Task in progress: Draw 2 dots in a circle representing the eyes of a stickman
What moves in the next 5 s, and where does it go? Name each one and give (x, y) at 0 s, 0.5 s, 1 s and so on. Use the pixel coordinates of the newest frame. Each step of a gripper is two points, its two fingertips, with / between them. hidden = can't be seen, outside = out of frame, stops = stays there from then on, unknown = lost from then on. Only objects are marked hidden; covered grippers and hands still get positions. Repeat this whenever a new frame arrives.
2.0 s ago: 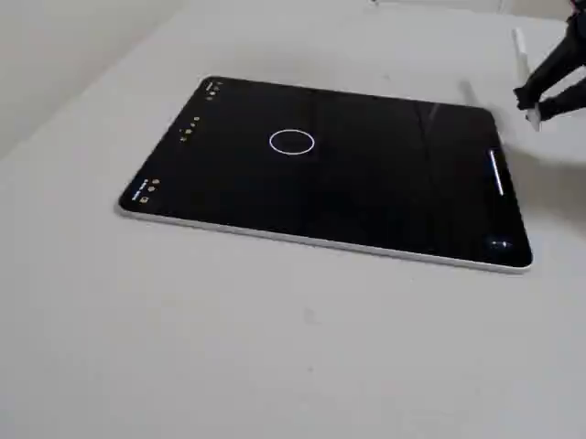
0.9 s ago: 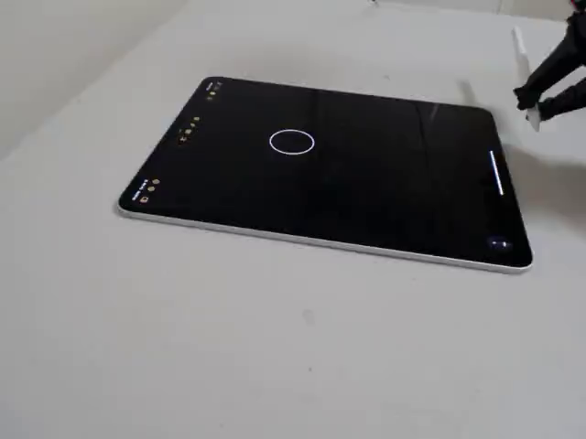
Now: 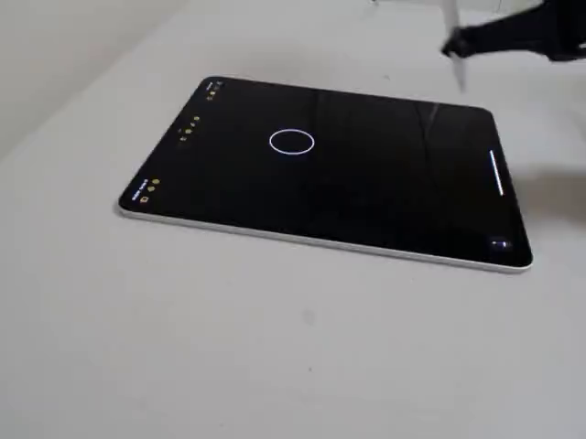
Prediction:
white stylus pen: (451, 23) (304, 43) (266, 56) (261, 60) (262, 63) (263, 66) (263, 67) (263, 65) (266, 53) (268, 49) (268, 56)
black robot gripper: (451, 43)/(450, 52) (309, 67)/(306, 77) (279, 90)/(273, 102) (273, 93)/(267, 105) (274, 95)/(269, 108) (275, 97)/(272, 110) (276, 98)/(272, 111) (276, 96)/(272, 109) (277, 84)/(272, 96) (279, 80)/(273, 91) (281, 88)/(275, 100)

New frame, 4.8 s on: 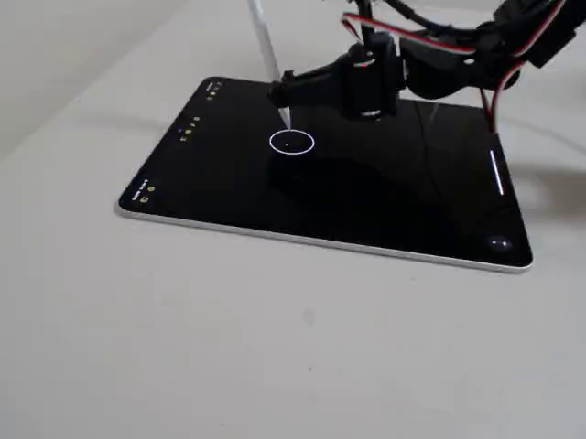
white stylus pen: (268, 53) (267, 62) (267, 62) (267, 61) (272, 40) hidden hidden (503, 16) (475, 33) (454, 48) (439, 69)
black robot gripper: (280, 86)/(275, 97) (281, 92)/(276, 104) (281, 92)/(275, 104) (280, 92)/(275, 104) (279, 67)/(274, 75) outside outside (508, 30)/(516, 49) (477, 50)/(481, 63) (459, 69)/(458, 80) (448, 92)/(445, 102)

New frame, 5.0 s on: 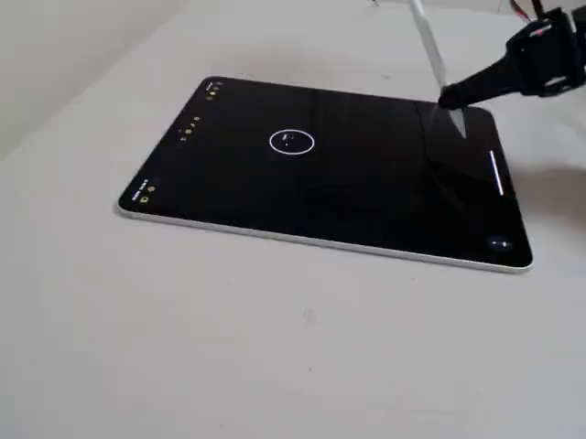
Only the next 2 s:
white stylus pen: (439, 69) (437, 75) (434, 83) (434, 79) (467, 49)
black robot gripper: (448, 92)/(445, 102) (451, 98)/(447, 111) (450, 105)/(446, 118) (450, 102)/(446, 115) (474, 69)/(476, 84)

